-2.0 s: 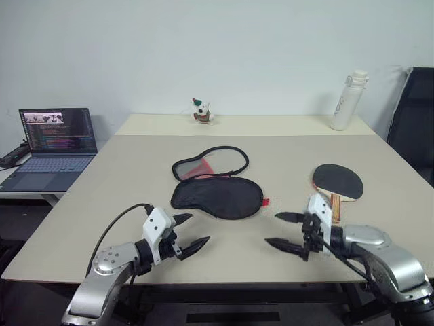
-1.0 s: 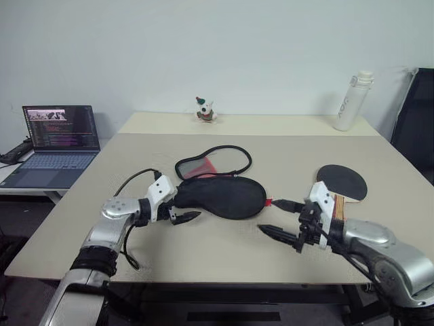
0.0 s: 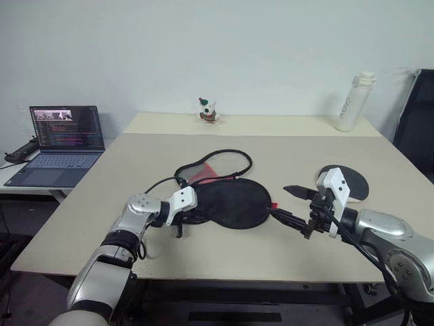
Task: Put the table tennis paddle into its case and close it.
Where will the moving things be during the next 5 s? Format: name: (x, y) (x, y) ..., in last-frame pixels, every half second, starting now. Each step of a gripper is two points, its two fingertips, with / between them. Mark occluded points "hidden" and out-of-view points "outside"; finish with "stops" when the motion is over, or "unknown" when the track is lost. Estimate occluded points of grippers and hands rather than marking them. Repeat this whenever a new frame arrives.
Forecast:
black and red paddle case: (224, 191) (234, 179) (240, 175) (240, 181) (239, 182) (239, 181) (241, 179) (254, 189) (256, 191) stops
left gripper: (207, 212)/(209, 219) (236, 203)/(238, 206) (251, 197)/(254, 201) (212, 200)/(218, 213) (195, 194)/(204, 206) (196, 191)/(205, 203) (197, 189)/(206, 200) (204, 191)/(212, 204) (205, 194)/(213, 208) (209, 190)/(218, 206) (217, 188)/(224, 205)
right gripper: (283, 187)/(267, 210) (292, 186)/(275, 206) (297, 189)/(279, 206) (289, 200)/(269, 208) (262, 212)/(244, 215) (252, 207)/(242, 211) (248, 203)/(245, 206) (288, 206)/(285, 210) (298, 205)/(295, 210) (306, 200)/(302, 207) (320, 183)/(308, 194)

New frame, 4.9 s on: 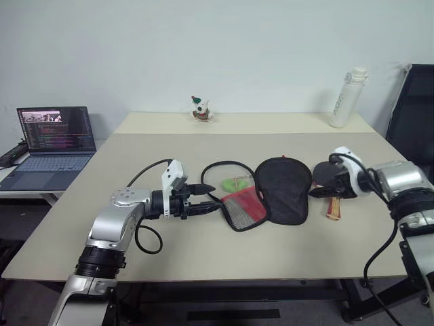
table tennis paddle: (337, 186) (337, 186) (336, 186) (335, 185) (347, 178) (305, 176) (284, 180) (284, 183) stops
left gripper: (216, 188)/(224, 204) (221, 189)/(227, 205) (222, 188)/(228, 204) (222, 188)/(229, 204) (220, 190)/(226, 205) (219, 190)/(226, 206) (219, 191)/(226, 207) (219, 192)/(225, 206) (219, 194)/(223, 203) (219, 196)/(222, 201) (234, 187)/(235, 190)
right gripper: (317, 181)/(308, 194) (331, 192)/(311, 196) (339, 197)/(319, 202) (334, 195)/(322, 199) (350, 190)/(341, 192) (312, 191)/(302, 192) (291, 195)/(282, 197) (291, 195)/(281, 199) (293, 188)/(279, 199) (294, 182)/(277, 199) (303, 178)/(284, 194)

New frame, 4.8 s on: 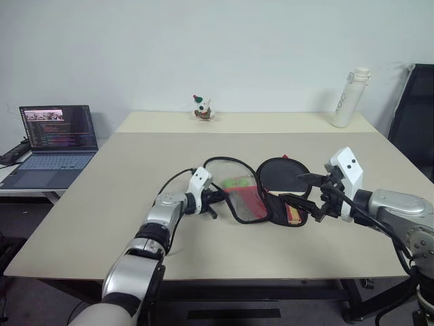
black and red paddle case: (259, 190) (272, 189) (283, 188) (284, 189) (274, 188) (255, 194) (239, 211) (243, 225) (245, 231) stops
table tennis paddle: (285, 185) (284, 185) (284, 185) (285, 185) (274, 185) (255, 191) (239, 207) (244, 220) (246, 225) stops
green plush zipper charm: (235, 185) (235, 185) (235, 185) (236, 185) (228, 186) (211, 191) (195, 197) (196, 198) stops
left gripper: (227, 194)/(227, 196) (246, 177)/(247, 180) (253, 168)/(254, 170) (226, 180)/(227, 182) (222, 183)/(223, 185) (221, 195)/(222, 198) (223, 213)/(224, 216) (224, 216)/(225, 219) (224, 219)/(224, 222) (220, 222)/(221, 225) (201, 199)/(212, 206)
right gripper: (296, 177)/(278, 196) (313, 179)/(293, 192) (325, 183)/(303, 191) (315, 193)/(294, 197) (292, 196)/(282, 199) (265, 204)/(262, 207) (250, 222)/(247, 225) (256, 236)/(253, 239) (264, 239)/(258, 244) (288, 218)/(270, 231) (261, 210)/(244, 225)

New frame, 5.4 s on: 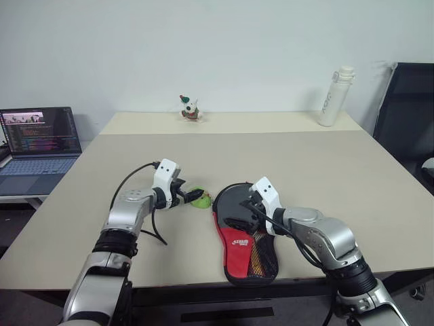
green plush zipper charm: (199, 198) (202, 197) (203, 198) hidden hidden hidden hidden (279, 194) stops
left gripper: (186, 181)/(205, 191) (198, 190)/(213, 199) (207, 194)/(209, 196) (226, 187)/(228, 189) (250, 179)/(252, 181) (269, 189)/(270, 191) (262, 185)/(264, 189) (248, 179)/(252, 186) (250, 191)/(256, 203) (252, 203)/(256, 216) (253, 204)/(259, 217)
right gripper: (239, 203)/(223, 220) (241, 203)/(224, 220) (238, 206)/(221, 223) (239, 217)/(222, 234) (239, 227)/(222, 244) (238, 233)/(220, 252) (236, 233)/(217, 252) (244, 222)/(226, 242) (274, 195)/(258, 215) (294, 192)/(285, 201) (285, 192)/(281, 198)

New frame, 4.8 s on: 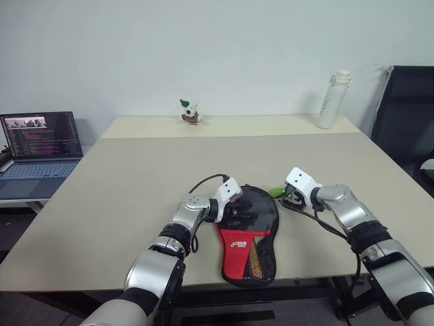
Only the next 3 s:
green plush zipper charm: (279, 194) (284, 194) (303, 225) (300, 270) (300, 316) (263, 310) (257, 291)
left gripper: (252, 203)/(257, 216) (256, 206)/(262, 218) (261, 208)/(266, 221) (266, 209)/(272, 222) (267, 209)/(273, 222) (267, 209)/(273, 222) (220, 215)/(227, 229)
right gripper: (284, 192)/(279, 200) (286, 194)/(284, 196) (310, 228)/(308, 231) (307, 274)/(304, 278) (313, 313)/(311, 317) (282, 259)/(273, 297) (302, 201)/(294, 218)

